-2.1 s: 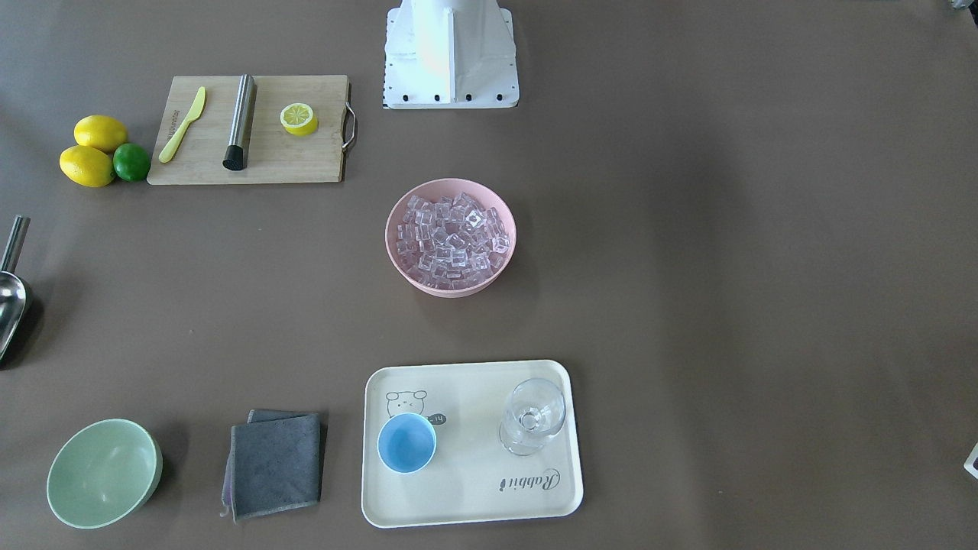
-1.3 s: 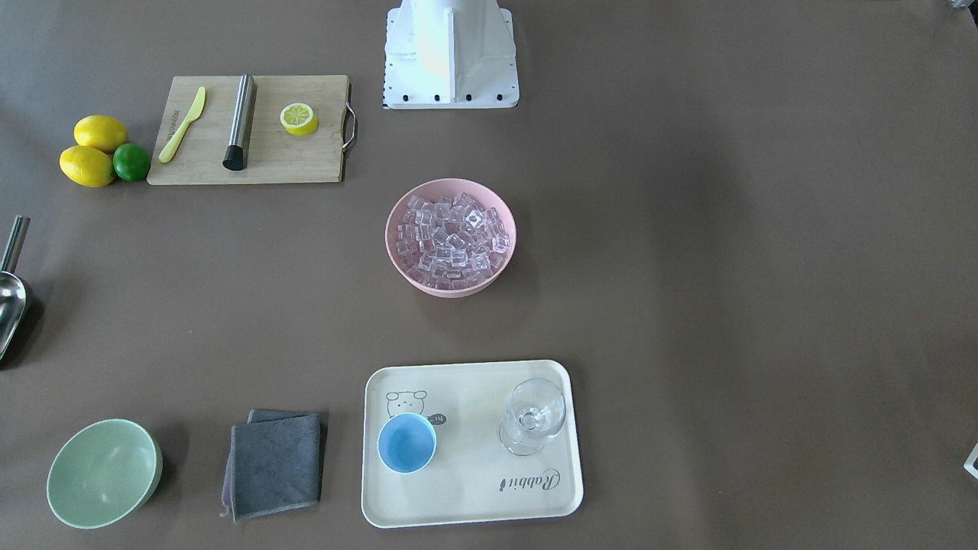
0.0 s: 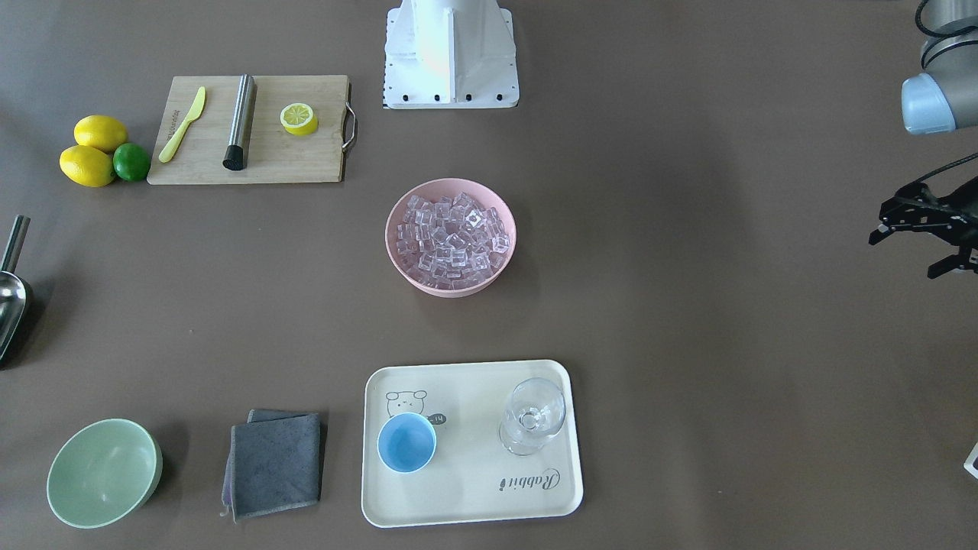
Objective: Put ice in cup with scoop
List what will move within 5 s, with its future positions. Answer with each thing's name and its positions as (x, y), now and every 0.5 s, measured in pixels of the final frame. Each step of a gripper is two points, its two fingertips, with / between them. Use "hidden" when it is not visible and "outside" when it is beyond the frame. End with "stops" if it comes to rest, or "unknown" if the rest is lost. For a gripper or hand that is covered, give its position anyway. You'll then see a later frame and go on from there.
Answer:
right gripper: (871, 241)/(929, 275) (790, 229)/(838, 269) (710, 216)/(746, 264) (649, 207)/(677, 259) (630, 206)/(653, 259) (605, 208)/(624, 261) (573, 216)/(588, 267) (546, 221)/(558, 270) (528, 219)/(540, 267) (521, 218)/(532, 265) (518, 217)/(529, 265)

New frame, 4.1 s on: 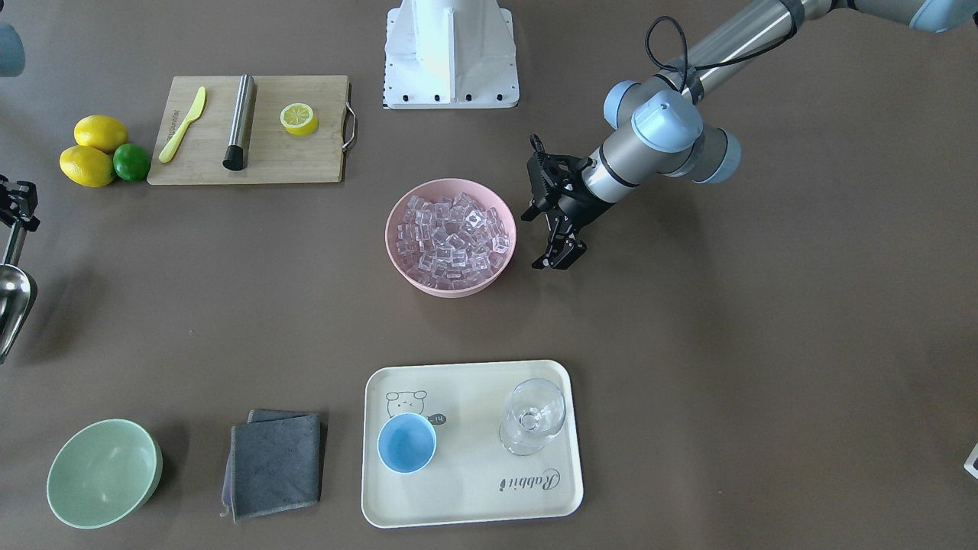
metal scoop: (8, 293) (5, 292) (2, 291) (4, 288) (75, 258) (146, 228) (187, 219) (227, 211) (310, 221) (330, 219) (348, 216)
left gripper: (26, 228)/(11, 225) outside outside outside outside (40, 171)/(32, 183) (80, 165)/(73, 177) (126, 160)/(120, 172) (227, 174)/(220, 185) (258, 176)/(250, 185) (287, 178)/(279, 186)

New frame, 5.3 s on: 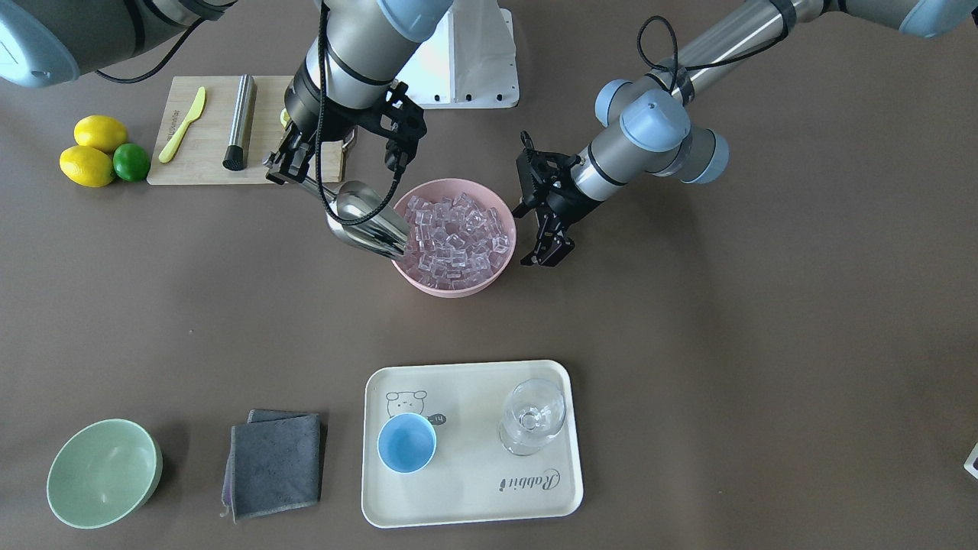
metal scoop: (361, 214) (374, 212) (386, 211) (393, 217) (399, 224) (403, 229) (403, 231) (403, 237) (403, 242) stops
left gripper: (307, 179)/(300, 186) (324, 177)/(317, 184) (341, 174)/(334, 182) (349, 182)/(342, 190) (356, 191)/(348, 200) (361, 199)/(353, 208) (360, 201)/(352, 211) (351, 212)/(346, 221) (344, 222)/(339, 231) (337, 228)/(334, 238) (330, 234)/(328, 244)

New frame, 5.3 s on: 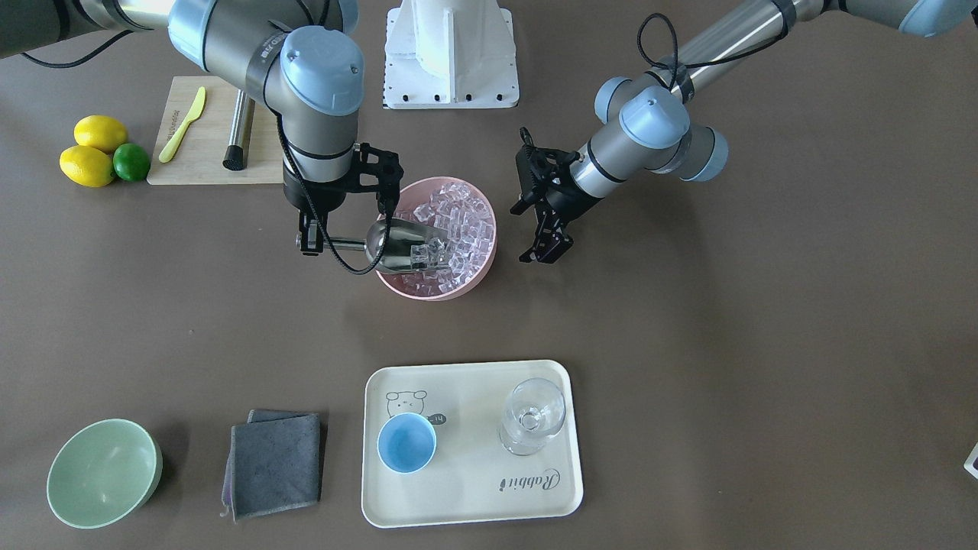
metal scoop: (397, 246) (397, 245) (396, 245) (398, 240) (400, 235) (348, 270) (324, 320) (327, 369) (330, 419) (337, 409) (338, 395)
pink bowl of ice: (432, 238) (431, 237) (430, 235) (439, 237) (449, 238) stops
clear ice cube: (483, 249) (481, 248) (479, 248) (492, 269) (508, 294) (512, 301) stops
small heap of clear ice cubes: (432, 251) (433, 249) (434, 248) (435, 244) (435, 240) (382, 283) (355, 337) (352, 388) (350, 439) (358, 429) (363, 415)
left gripper: (325, 238)/(324, 249) (323, 239)/(321, 250) (320, 240)/(318, 250) (315, 236)/(314, 247) (310, 232)/(310, 244) (259, 246)/(255, 257) (242, 281)/(235, 291) (252, 323)/(244, 332) (263, 364)/(254, 374) (268, 355)/(259, 364) (266, 345)/(258, 355)
right gripper: (512, 211)/(521, 260) (512, 211)/(521, 260) (512, 211)/(521, 260) (513, 211)/(522, 260) (513, 211)/(522, 260) (513, 210)/(523, 259) (538, 197)/(550, 247) (576, 179)/(591, 231) (614, 161)/(632, 214) (676, 172)/(710, 228) (846, 191)/(895, 235)

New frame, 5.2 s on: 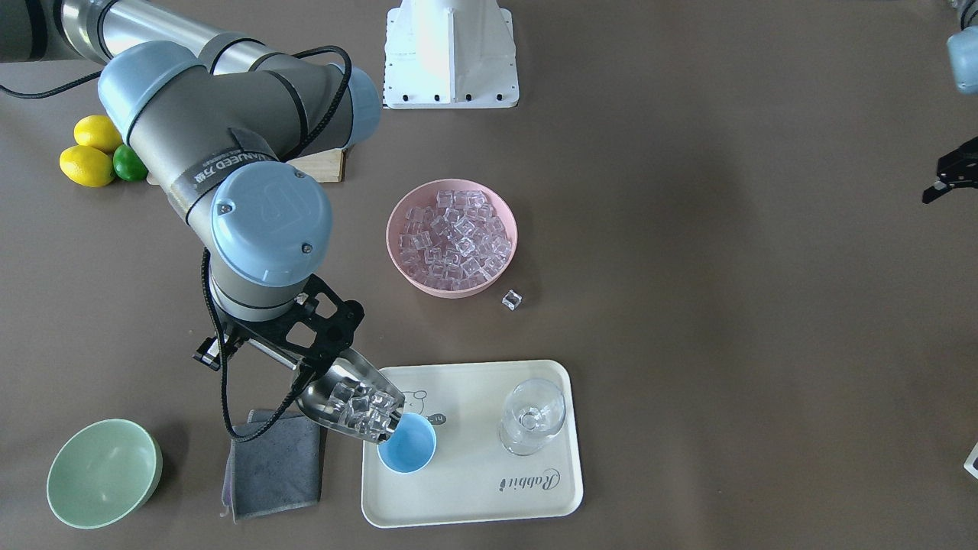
metal scoop: (338, 390) (339, 394) (330, 395) (255, 374) (181, 353) (55, 315) (1, 299) hidden hidden hidden hidden
small heap of clear ice cubes: (365, 409) (384, 425) (401, 439) (406, 444) (411, 449) stops
left gripper: (264, 341)/(257, 351) (264, 346)/(256, 357) (255, 347)/(247, 358) (191, 316)/(181, 326) (128, 285)/(116, 293) (40, 229)/(32, 232) outside outside outside outside outside

